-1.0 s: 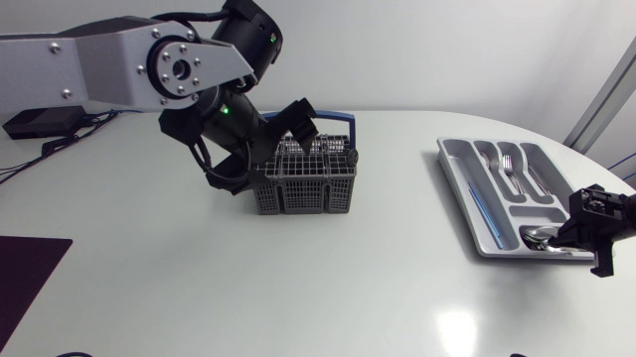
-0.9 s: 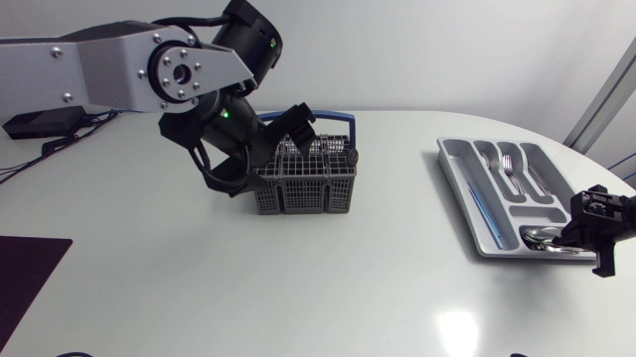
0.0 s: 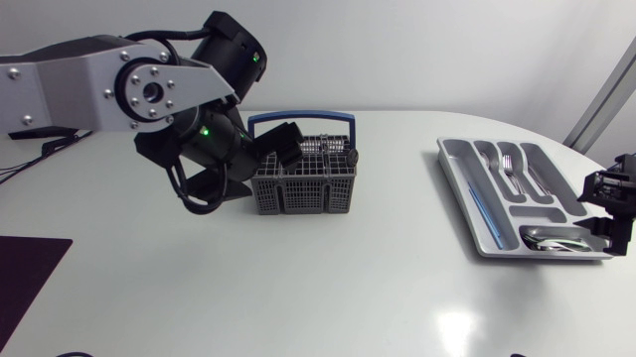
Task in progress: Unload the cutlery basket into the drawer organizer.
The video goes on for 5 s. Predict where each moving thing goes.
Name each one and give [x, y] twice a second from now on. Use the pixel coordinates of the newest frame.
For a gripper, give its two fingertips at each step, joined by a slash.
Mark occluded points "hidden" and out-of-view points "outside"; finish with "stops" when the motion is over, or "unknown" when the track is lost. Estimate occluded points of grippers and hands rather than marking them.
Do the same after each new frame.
metal spoon: [349, 175] [349, 175] [349, 175] [349, 175] [349, 175] [349, 175] [349, 175] [349, 174] [351, 164] [361, 150] [376, 135]
robot's left gripper: [248, 199]/[294, 177] [239, 212]/[288, 198] [244, 205]/[292, 201] [257, 190]/[300, 201] [267, 179]/[307, 196] [276, 174]/[315, 192] [274, 177]/[311, 193] [274, 177]/[311, 193] [277, 179]/[315, 196] [276, 184]/[313, 201] [270, 191]/[308, 209]
robot's right gripper: [572, 228]/[576, 204] [503, 199]/[515, 171] [429, 182]/[447, 162] [380, 174]/[401, 166] [353, 167]/[378, 165] [345, 156]/[365, 155] [346, 161]/[355, 160] [348, 158]/[349, 158] [351, 149]/[351, 149] [356, 127]/[356, 127] [378, 114]/[378, 114]

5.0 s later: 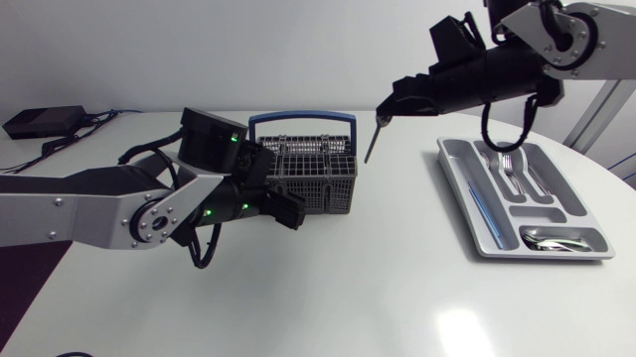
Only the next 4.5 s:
metal spoon: [376, 135] [464, 176] [503, 201] [529, 222] [550, 240] [554, 243] stops
robot's left gripper: [270, 191]/[308, 209] [258, 200]/[297, 220] [252, 208]/[291, 229] [242, 216]/[281, 239] [215, 225]/[256, 248] [188, 232]/[231, 256] [161, 235]/[206, 257] [132, 237]/[181, 256] [98, 224]/[152, 235] [91, 222]/[145, 228]
robot's right gripper: [378, 114]/[378, 114] [458, 159]/[458, 159] [549, 199]/[550, 199] [569, 218]/[569, 218] [555, 232]/[569, 227] [550, 223]/[597, 209] [545, 204]/[601, 187] [540, 200]/[605, 183] [527, 208]/[594, 199] [506, 218]/[566, 217]

